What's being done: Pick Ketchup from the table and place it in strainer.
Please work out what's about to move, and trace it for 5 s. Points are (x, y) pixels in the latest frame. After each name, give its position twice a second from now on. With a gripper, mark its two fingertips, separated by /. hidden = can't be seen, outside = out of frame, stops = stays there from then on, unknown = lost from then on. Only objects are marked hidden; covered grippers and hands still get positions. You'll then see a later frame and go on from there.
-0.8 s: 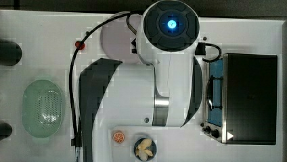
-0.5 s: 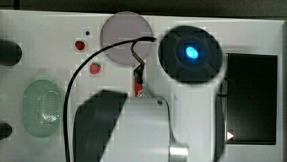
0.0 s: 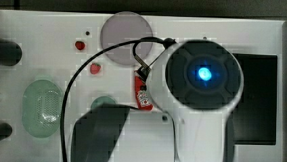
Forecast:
red ketchup bottle: (142, 91) (142, 91) (142, 91) hidden (142, 90) (143, 88) (142, 83) (112, 66) (87, 83) (62, 102) (47, 113)
gripper: (172, 103)/(148, 80) (162, 100)/(140, 91) (158, 94)/(136, 94) (155, 92)/(135, 95) (152, 98)/(135, 100) (151, 94)/(138, 96) (157, 96)/(141, 98) (123, 79)/(103, 80) (55, 107)/(36, 108) (35, 122)/(11, 121) (51, 120)/(29, 115)

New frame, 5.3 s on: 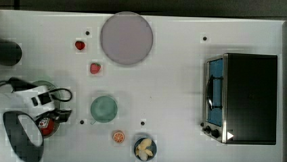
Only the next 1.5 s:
gripper: (65, 112)/(42, 103) (129, 90)/(107, 66) (182, 113)/(168, 85) (162, 110)/(146, 84)

